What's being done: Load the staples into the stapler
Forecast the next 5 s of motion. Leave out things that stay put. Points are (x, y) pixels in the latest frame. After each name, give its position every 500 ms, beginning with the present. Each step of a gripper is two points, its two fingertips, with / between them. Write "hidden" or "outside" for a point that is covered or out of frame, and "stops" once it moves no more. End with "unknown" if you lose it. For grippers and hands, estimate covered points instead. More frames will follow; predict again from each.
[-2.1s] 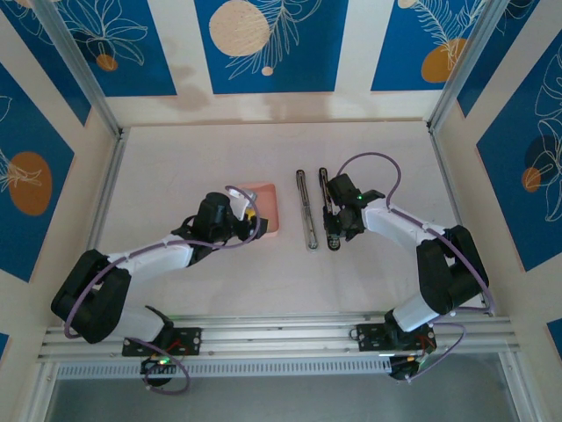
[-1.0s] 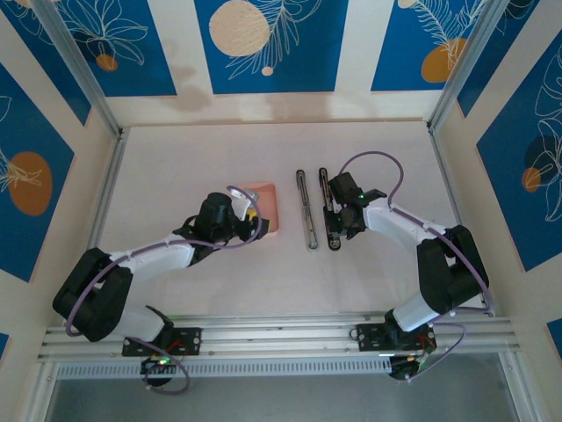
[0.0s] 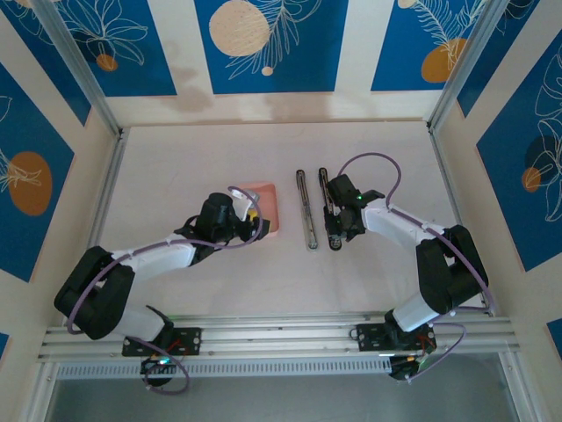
robot's right gripper: (335, 231)/(339, 231) (336, 233)/(339, 232) (336, 234)/(340, 234) (335, 235)/(340, 235) (335, 237)/(342, 236) (336, 236)/(341, 235) (336, 239)/(340, 238) (337, 245)/(340, 245) (332, 224)/(348, 224) (323, 196)/(340, 194) (319, 188)/(331, 187)

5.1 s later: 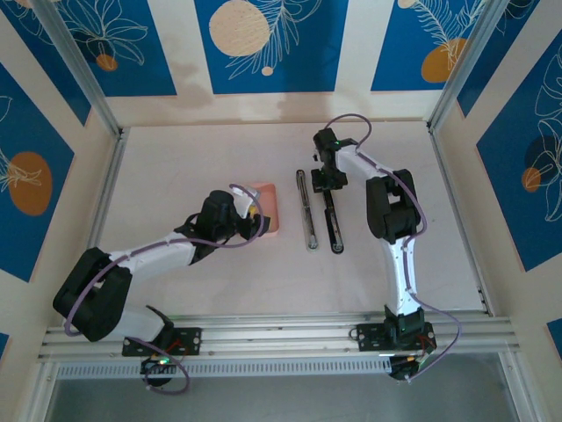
black stapler: (330, 212) (334, 218) (334, 223) (328, 237) (324, 254) (318, 260) (313, 262) (307, 262) (298, 263) (288, 264) (279, 266)
robot's left gripper: (256, 210)/(269, 218) (256, 210)/(269, 218) (255, 209)/(269, 217) (260, 213)/(272, 222) (278, 217)/(284, 232) (283, 231)/(283, 247) (284, 238)/(283, 252) (281, 242)/(281, 251) (271, 251)/(271, 259) (259, 254)/(259, 262) (255, 254)/(255, 262)
robot's right gripper: (320, 190)/(330, 188) (324, 191)/(330, 190) (323, 197)/(328, 196) (310, 213)/(315, 210) (299, 237)/(302, 231) (291, 252)/(292, 246) (286, 254)/(286, 248) (283, 256)/(284, 246) (284, 250)/(290, 235) (294, 248)/(305, 247) (304, 258)/(315, 263)

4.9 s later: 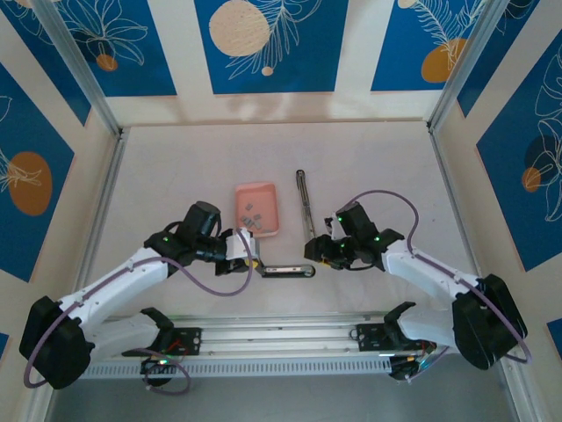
black stapler: (279, 266) (279, 266) (279, 266) (280, 266) (282, 266) (283, 267) (283, 268) (287, 267) (294, 264) stops
robot's left gripper: (256, 254)/(256, 262) (255, 254)/(255, 262) (255, 254)/(255, 262) (256, 253)/(256, 261) (265, 249)/(265, 257) (287, 251)/(287, 258) (298, 255)/(299, 263) (305, 254)/(306, 261) (313, 251)/(314, 258) (315, 252)/(316, 259) (316, 255)/(318, 262)
robot's right gripper: (305, 255)/(316, 260) (304, 264)/(312, 267) (305, 267)/(311, 270) (305, 268)/(310, 271) (305, 268)/(309, 270) (302, 268)/(306, 270) (300, 268)/(304, 270) (304, 263)/(310, 267) (320, 259)/(328, 265) (330, 264)/(339, 271) (332, 266)/(341, 273)

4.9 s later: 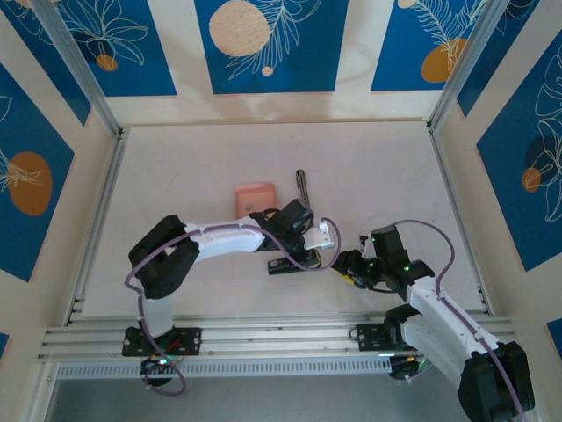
black stapler: (293, 264) (293, 264) (294, 265) (297, 263) (279, 250) (233, 233) (197, 219) (200, 218) stops
robot's left gripper: (316, 254)/(318, 261) (317, 257)/(318, 264) (317, 257)/(318, 264) (319, 244)/(323, 250) (296, 218)/(302, 221) (216, 196)/(223, 197) (192, 199)/(200, 199) (196, 200)/(203, 200) (197, 198)/(209, 198) (191, 182)/(212, 180) (204, 189)/(223, 186)
robot's right gripper: (331, 265)/(341, 273) (332, 266)/(342, 273) (333, 266)/(342, 273) (352, 244)/(360, 253) (348, 242)/(357, 250) (329, 243)/(340, 249) (320, 242)/(332, 247) (317, 243)/(328, 247) (315, 236)/(328, 241) (309, 210)/(327, 212) (300, 198)/(319, 195)

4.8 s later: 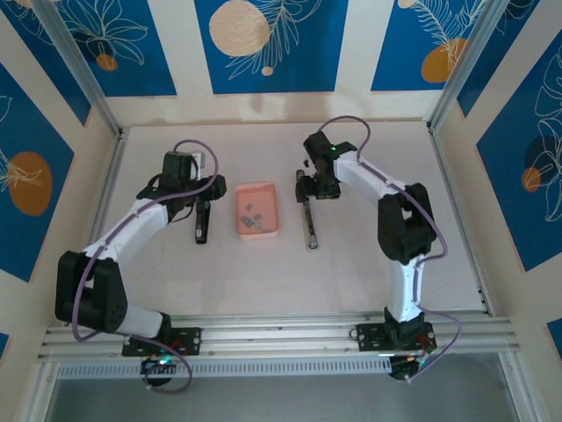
light grey stapler: (306, 210) (306, 210) (310, 215) (314, 221) (316, 231) (311, 244) (303, 254) (298, 256) (293, 256) (288, 256) (276, 260)
robot's left gripper: (202, 187)/(221, 184) (205, 189)/(224, 187) (205, 190)/(224, 187) (211, 187)/(228, 186) (227, 188)/(241, 194) (248, 194)/(256, 209) (265, 218)/(266, 235) (268, 231)/(268, 248) (269, 236)/(269, 245) (266, 236)/(266, 245) (253, 240)/(252, 249)
robot's right gripper: (303, 200)/(322, 198) (295, 195)/(312, 192) (297, 192)/(306, 190) (302, 198)/(308, 196) (301, 208)/(306, 206) (288, 228)/(292, 223) (277, 245)/(279, 239) (273, 248)/(274, 242) (271, 251)/(272, 245) (273, 248)/(277, 233) (292, 244)/(302, 243)

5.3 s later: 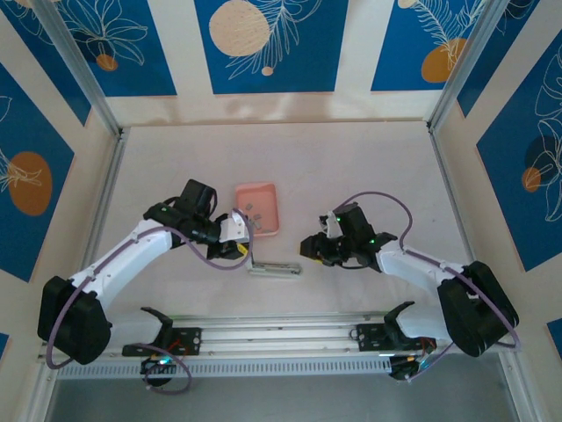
light grey stapler: (267, 263) (265, 263) (263, 263) (262, 263) (262, 263) (263, 264) (265, 263) (270, 261) (271, 260) (272, 259) (258, 253)
robot's left gripper: (248, 244)/(248, 252) (247, 243)/(246, 251) (245, 244)/(245, 252) (244, 244)/(244, 252) (253, 246)/(252, 254) (275, 252)/(275, 259) (283, 252)/(284, 259) (291, 253)/(292, 260) (294, 253)/(294, 260) (295, 254)/(296, 261) (284, 236)/(287, 243)
robot's right gripper: (299, 252)/(306, 255) (291, 266)/(297, 270) (287, 264)/(295, 269) (287, 264)/(292, 267) (286, 266)/(289, 268) (282, 264)/(285, 266) (286, 263)/(294, 268) (305, 260)/(314, 266) (309, 262)/(318, 269) stops

